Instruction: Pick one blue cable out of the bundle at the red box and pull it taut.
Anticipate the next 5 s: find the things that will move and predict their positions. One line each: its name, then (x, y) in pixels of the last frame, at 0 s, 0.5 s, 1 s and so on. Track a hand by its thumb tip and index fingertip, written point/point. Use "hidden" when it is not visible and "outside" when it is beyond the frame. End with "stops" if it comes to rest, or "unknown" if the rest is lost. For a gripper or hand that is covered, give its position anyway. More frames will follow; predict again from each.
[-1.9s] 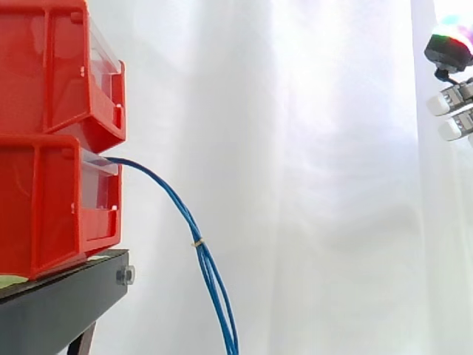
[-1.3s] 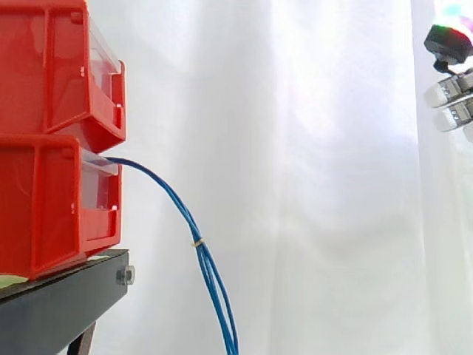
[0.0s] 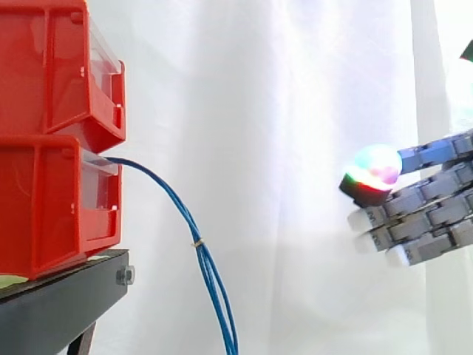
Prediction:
five-fingered robot hand: (456, 87)/(353, 167) (389, 126)/(292, 204) (356, 168)/(264, 249) (323, 197)/(232, 280) (284, 210)/(195, 294) (249, 234)/(172, 320) (226, 222)/(155, 308) (215, 219)/(145, 292) (214, 218)/(141, 288) (216, 214)/(143, 286) (214, 219)/(147, 284)

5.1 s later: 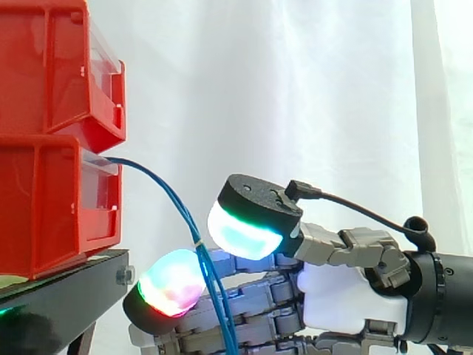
blue cable: (196, 234) (199, 234) (199, 233) (201, 231) (204, 230) (217, 230) (233, 232) (245, 228) (254, 221) (262, 211) (269, 200)
blue cable with yellow tag: (194, 235) (197, 234) (197, 234) (200, 233) (202, 232) (215, 232) (230, 233) (241, 229) (251, 221) (258, 210) (266, 200)
blue cable: (197, 233) (200, 233) (200, 232) (203, 231) (206, 229) (219, 229) (234, 230) (246, 227) (254, 219) (263, 209) (271, 199)
five-fingered robot hand: (213, 221)/(147, 284) (208, 231)/(157, 280) (214, 212)/(154, 276) (208, 210)/(152, 262) (202, 209)/(150, 248) (216, 217)/(170, 251) (236, 228)/(196, 258) (247, 223)/(211, 252) (253, 208)/(218, 239) (262, 193)/(222, 227) (271, 178)/(227, 215)

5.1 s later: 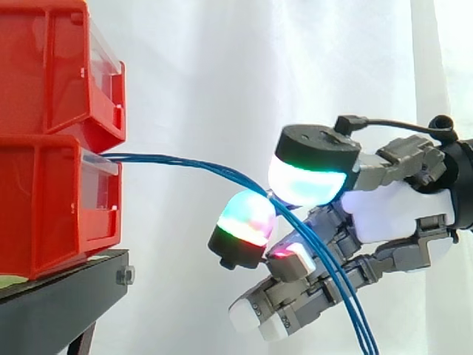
blue cable with yellow tag: (268, 198) (267, 198) (266, 199) (265, 199) (263, 200) (263, 200) (262, 203) (262, 203) (256, 206) (229, 221) (204, 233)
five-fingered robot hand: (273, 175)/(228, 212) (275, 175)/(229, 213) (278, 175)/(231, 213) (276, 178)/(232, 213) (268, 186)/(232, 214) (283, 172)/(232, 214) (250, 155)/(231, 215) (257, 157)/(231, 215) (277, 179)/(232, 214) (286, 192)/(234, 210) (287, 197)/(235, 208)

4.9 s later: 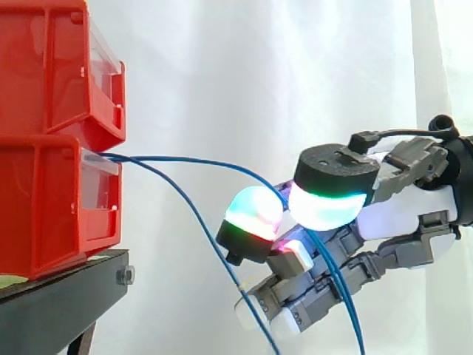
blue cable: (274, 190) (274, 192) (275, 192) (276, 192) (277, 192) (288, 184) (298, 177) (296, 180) (296, 183) stops
blue cable with yellow tag: (207, 233) (194, 233) (189, 233) stops
blue cable: (273, 189) (272, 190) (273, 191) (274, 191) (275, 191) (286, 183) (294, 175) (280, 182) (229, 211) (194, 234) (195, 234)
five-fingered robot hand: (293, 203)/(235, 207) (264, 175)/(237, 210) (254, 165)/(238, 210) (255, 166)/(238, 208) (256, 167)/(239, 206) (263, 153)/(244, 192) (271, 143)/(251, 182) (278, 155)/(258, 189) (295, 161)/(264, 198) (302, 162)/(270, 204) (296, 151)/(270, 204)

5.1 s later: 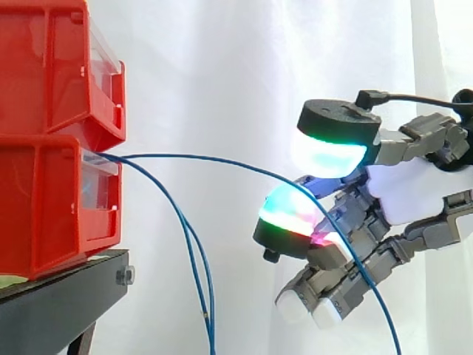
blue cable: (295, 185) (305, 171) (319, 168) (330, 164) (326, 158) (327, 157) (314, 184) (294, 223) (280, 236) (283, 230) (283, 230)
blue cable: (194, 234) (193, 234) (193, 234) (193, 234) (192, 234) (192, 234) (190, 234) (187, 234) stops
five-fingered robot hand: (296, 149)/(270, 204) (301, 123)/(266, 179) (296, 126)/(274, 172) (292, 129)/(280, 166) (291, 124)/(277, 159) (290, 122)/(277, 156) (304, 161)/(290, 195) (324, 220)/(309, 254) (330, 248)/(315, 280) (324, 234)/(305, 267) (324, 234)/(305, 267)

